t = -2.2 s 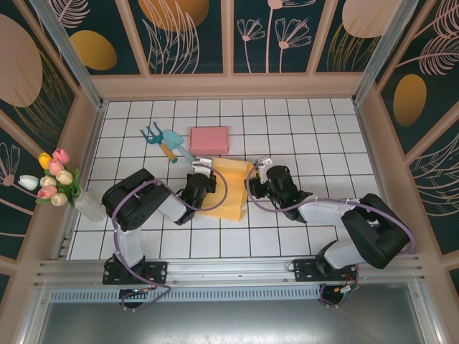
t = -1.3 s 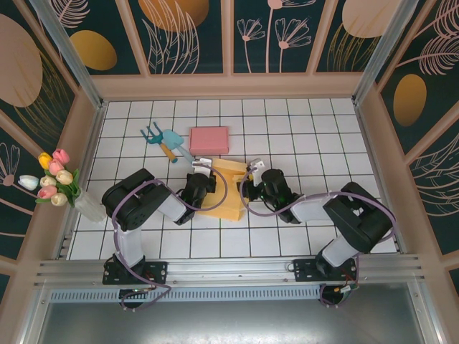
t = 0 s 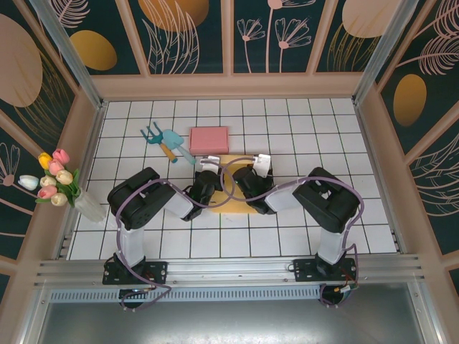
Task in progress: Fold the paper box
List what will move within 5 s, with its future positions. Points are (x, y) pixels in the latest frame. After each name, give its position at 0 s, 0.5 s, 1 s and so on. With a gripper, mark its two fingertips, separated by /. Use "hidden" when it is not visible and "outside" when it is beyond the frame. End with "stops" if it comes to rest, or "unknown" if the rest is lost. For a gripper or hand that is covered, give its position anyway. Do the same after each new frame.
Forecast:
yellow paper box: (232, 184) (232, 184) (232, 184) (232, 184) (232, 184) (232, 183) (230, 186) (231, 187) (234, 191) (237, 196) (240, 193)
robot's left gripper: (215, 166)/(216, 167) (212, 166)/(214, 166) (215, 166)/(216, 166) (212, 165)/(214, 166) (212, 165)/(213, 166) (212, 165)/(214, 166) (212, 165)/(213, 165) (223, 149)/(225, 149) (239, 171)/(240, 173) (234, 183)/(234, 184) (239, 171)/(239, 180)
robot's right gripper: (256, 165)/(267, 167) (251, 169)/(258, 169) (256, 170)/(263, 171) (244, 170)/(257, 170) (251, 166)/(262, 166) (253, 164)/(263, 165) (254, 159)/(269, 159) (287, 151)/(303, 152) (303, 156)/(319, 158) stops

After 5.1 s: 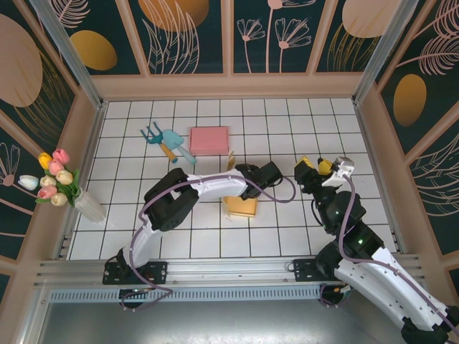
yellow paper box: (240, 193) (242, 190) (244, 187) (244, 186) (244, 186) (241, 183) (234, 176) (232, 165) (238, 168) (242, 171) (242, 173)
robot's left gripper: (240, 169)/(240, 178) (243, 160)/(244, 173) (251, 145)/(257, 157) (226, 149)/(245, 157) (228, 162)/(242, 167) (234, 170)/(239, 172) (241, 151)/(241, 151) (238, 151)/(238, 152) (240, 155)/(240, 156) (242, 156)/(242, 157) (243, 160)/(244, 160)
robot's right gripper: (303, 157)/(319, 159) (303, 157)/(320, 160) (305, 157)/(321, 160) (300, 158)/(319, 160) (294, 160)/(313, 161) (291, 160)/(310, 161) (272, 159)/(294, 151) (279, 147)/(293, 129) (274, 151)/(281, 134) (271, 157)/(275, 142) (262, 164)/(264, 149)

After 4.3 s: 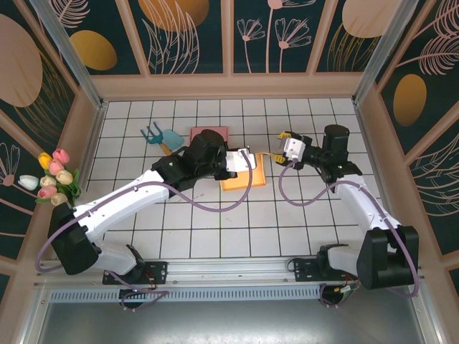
yellow paper box: (242, 171) (242, 172) (242, 174) (241, 173) (240, 173) (241, 173) (239, 173) (232, 183) stops
robot's left gripper: (242, 155)/(242, 156) (243, 158)/(243, 158) (243, 162)/(243, 163) (240, 159)/(242, 165) (180, 142)/(199, 144) (186, 157)/(200, 155) (201, 163)/(211, 162) (198, 174)/(207, 173) (199, 177)/(207, 176) (181, 175)/(190, 173) (196, 170)/(205, 169)
robot's right gripper: (273, 154)/(278, 138) (265, 162)/(267, 147) (259, 166)/(260, 155) (258, 164)/(258, 163) (260, 160)/(260, 159) (260, 161)/(260, 160) (258, 161)/(258, 161) (249, 171)/(249, 171) (251, 175)/(251, 172) (250, 176)/(250, 173) (250, 185)/(248, 177)

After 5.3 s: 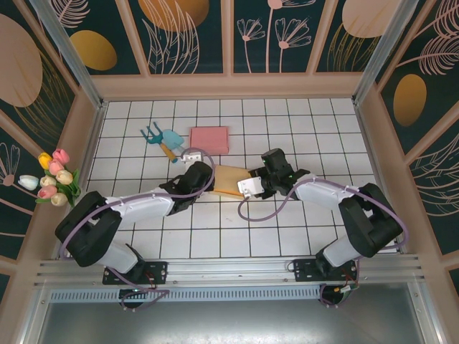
robot's left gripper: (199, 174)/(209, 173) (199, 176)/(209, 175) (197, 179)/(207, 178) (197, 179)/(207, 178) (201, 176)/(211, 175) (200, 176)/(213, 173) (204, 190)/(218, 186) (200, 196)/(213, 189) (210, 195)/(223, 187) (211, 200)/(223, 191) (210, 203)/(222, 192)
robot's right gripper: (253, 188)/(250, 177) (261, 193)/(256, 167) (269, 132)/(295, 130) (247, 164)/(267, 167) (241, 163)/(257, 162) (242, 177)/(256, 177) (243, 181)/(257, 183) stops

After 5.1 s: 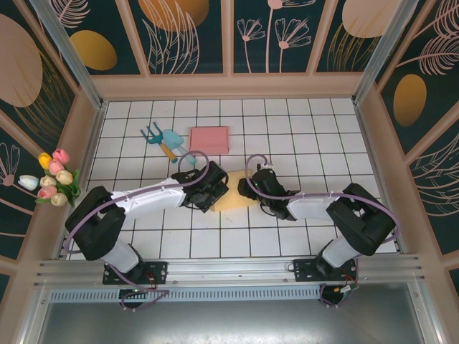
robot's right gripper: (242, 183)/(256, 185) (241, 184)/(255, 186) (241, 184)/(255, 186) (241, 184)/(255, 186) (241, 184)/(255, 186) (241, 183)/(255, 185) (241, 183)/(255, 185) (242, 184)/(256, 186) (245, 185)/(259, 187) (247, 187)/(261, 188) (249, 195)/(260, 196)

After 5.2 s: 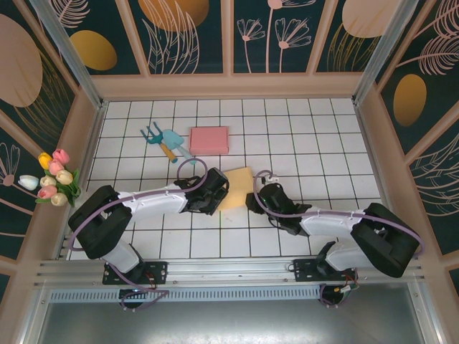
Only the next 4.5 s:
yellow paper box: (233, 188) (234, 188) (235, 188) (235, 188) (236, 187) (236, 186) (237, 183) (237, 179) stops
robot's left gripper: (214, 205)/(222, 194) (214, 205)/(222, 194) (214, 204)/(222, 194) (214, 204)/(222, 193) (213, 202)/(222, 192) (213, 200)/(221, 190) (212, 195)/(222, 187) (213, 192)/(223, 183) stops
robot's right gripper: (249, 196)/(260, 196) (249, 197)/(259, 197) (250, 198)/(259, 198) (250, 199)/(258, 199) (250, 200)/(258, 199) (250, 199)/(257, 199) (250, 197)/(257, 197) (251, 197)/(258, 196) (251, 199)/(258, 198) (263, 191)/(273, 191)

